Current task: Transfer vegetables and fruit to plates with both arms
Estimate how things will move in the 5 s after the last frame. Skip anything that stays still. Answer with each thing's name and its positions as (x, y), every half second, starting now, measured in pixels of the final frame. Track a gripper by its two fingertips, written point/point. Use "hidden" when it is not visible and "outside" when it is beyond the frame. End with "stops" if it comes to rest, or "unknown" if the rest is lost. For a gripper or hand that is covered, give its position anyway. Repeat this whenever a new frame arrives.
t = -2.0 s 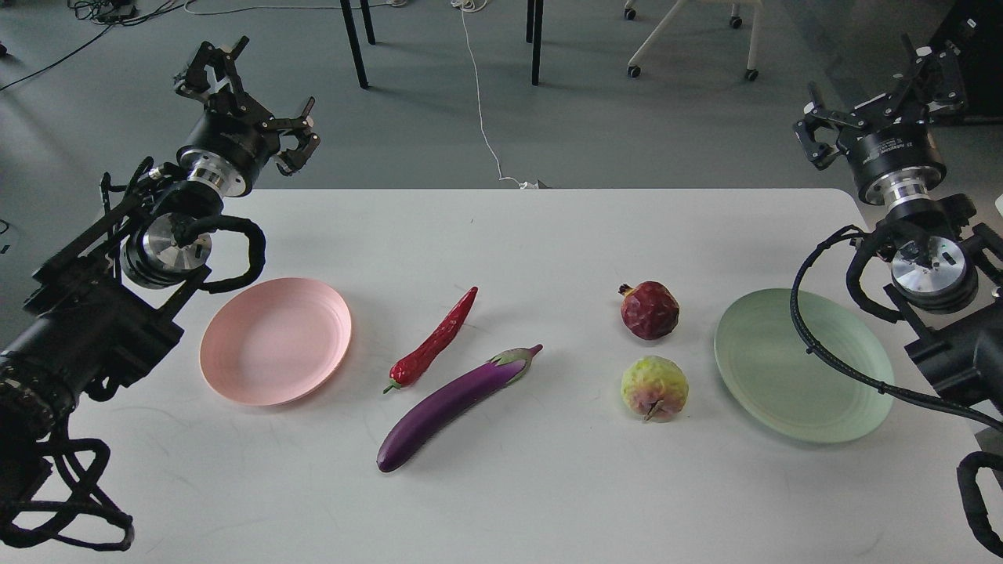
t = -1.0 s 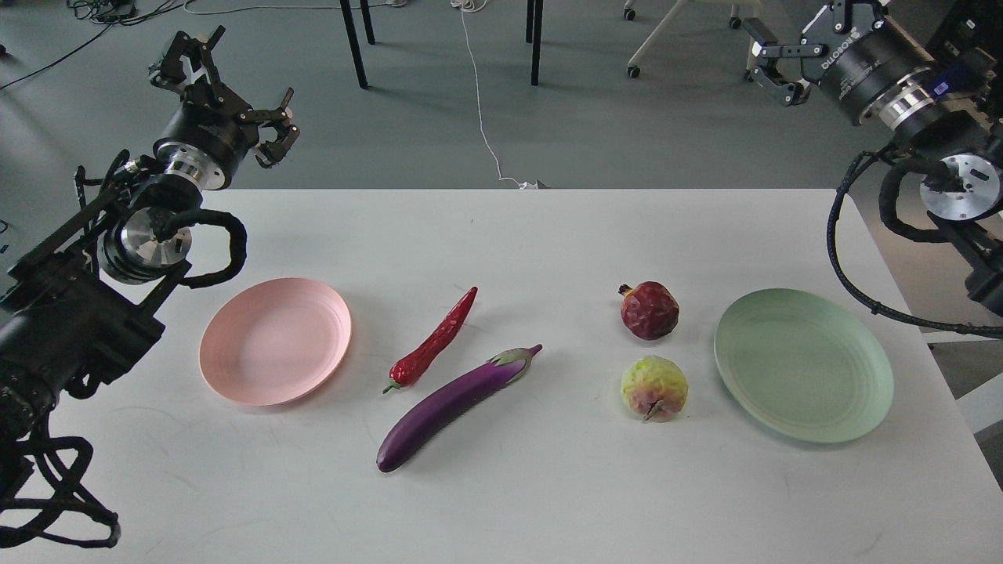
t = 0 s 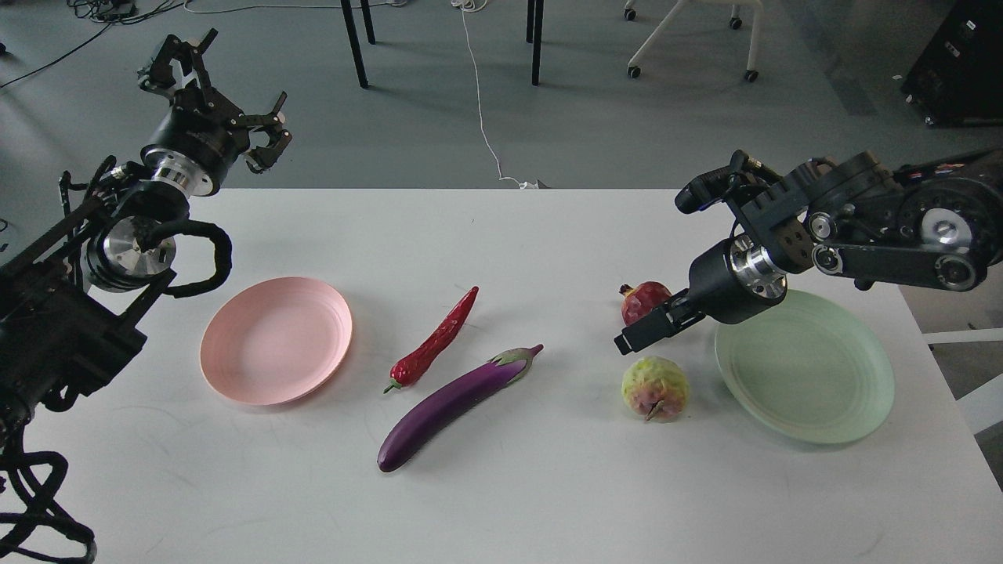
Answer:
yellow-pink peach: (655, 389) (658, 389) (679, 388) (737, 383) (796, 377) (810, 377) (809, 378) (809, 378) (811, 380) (819, 388) (818, 399)
dark red pomegranate: (649, 310) (649, 310) (649, 310) (649, 310) (649, 310) (649, 310) (649, 310) (650, 310) (690, 312) (818, 322) (829, 339)
robot's left gripper: (214, 35)/(281, 91) (207, 26)/(276, 82) (206, 25)/(275, 81) (202, 24)/(271, 81) (208, 28)/(276, 84) (201, 26)/(270, 82) (202, 26)/(271, 82) (195, 23)/(266, 79) (190, 24)/(260, 79) (191, 24)/(262, 80) (199, 28)/(268, 83)
robot's right gripper: (622, 348)/(669, 323) (636, 388)/(676, 356) (640, 392)/(663, 373) (718, 301)/(746, 287) (790, 379)/(839, 360) (770, 311)/(823, 295) (671, 306)/(715, 281) (637, 324)/(673, 300) (654, 284)/(676, 271) (803, 325)/(832, 312) (804, 344)/(857, 323)

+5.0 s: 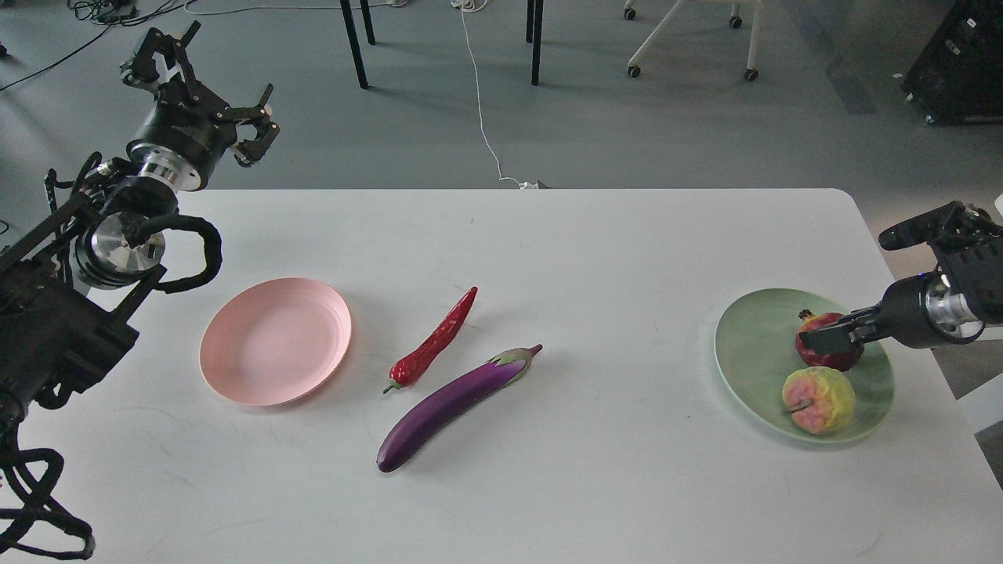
purple eggplant: (453, 404) (453, 404) (453, 404) (453, 404) (453, 404) (447, 398) (382, 340) (251, 309) (240, 326) stops
robot's left gripper: (199, 28)/(268, 83) (177, 8)/(249, 67) (283, 25)/(314, 98) (423, 162)/(389, 183) (489, 371)/(454, 325) (480, 413)/(468, 390) (444, 346)/(439, 339) (275, 300)/(257, 292) (287, 312)/(249, 295) (393, 296)/(362, 270) (454, 361)/(436, 337)
robot's right gripper: (804, 343)/(857, 322) (758, 130)/(806, 144) outside/(771, 36) (867, 32)/(794, 87) (898, 133)/(818, 167) (901, 136)/(821, 170) (906, 136)/(825, 170) (896, 140)/(817, 174) (894, 137)/(816, 173) (886, 138)/(810, 176) (866, 136)/(793, 176)

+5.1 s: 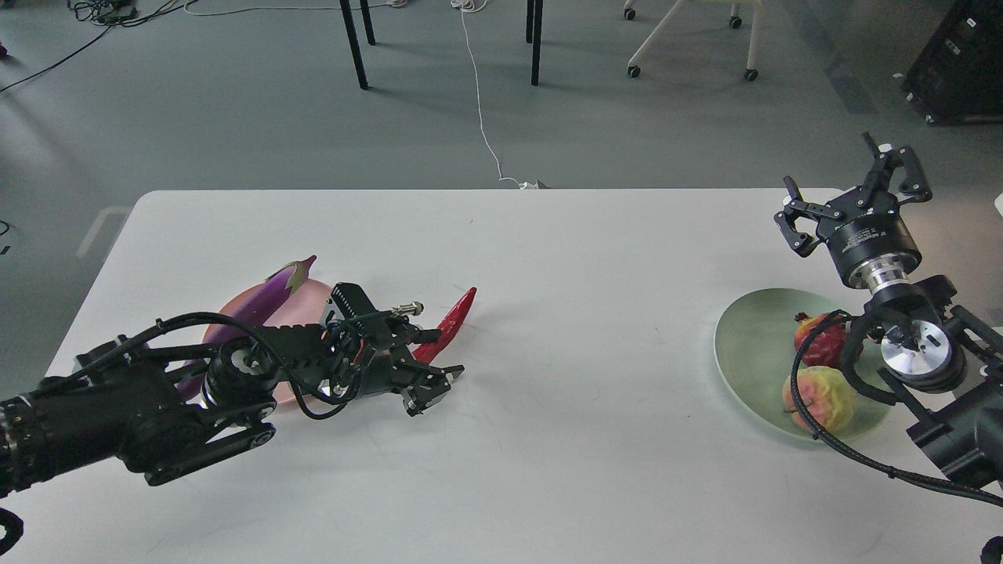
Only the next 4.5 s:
red chili pepper: (436, 342) (430, 341) (423, 339) (411, 337) (402, 331) (416, 305) (355, 301) (309, 351) stops
robot's left gripper: (454, 372)/(440, 353) (435, 368)/(429, 360) (425, 357)/(416, 346) (420, 350)/(407, 335) (417, 357)/(397, 335) (416, 343)/(412, 337) (342, 314)/(332, 307) (319, 358)/(291, 341) (343, 149)/(311, 173) (239, 9)/(283, 78)
robot's right gripper: (864, 136)/(791, 175) (866, 135)/(792, 175) (869, 134)/(796, 174) (866, 135)/(793, 174) (863, 136)/(790, 175) (864, 136)/(791, 175) (870, 135)/(796, 174) (863, 136)/(790, 175) (884, 80)/(804, 123) (899, 24)/(814, 70)

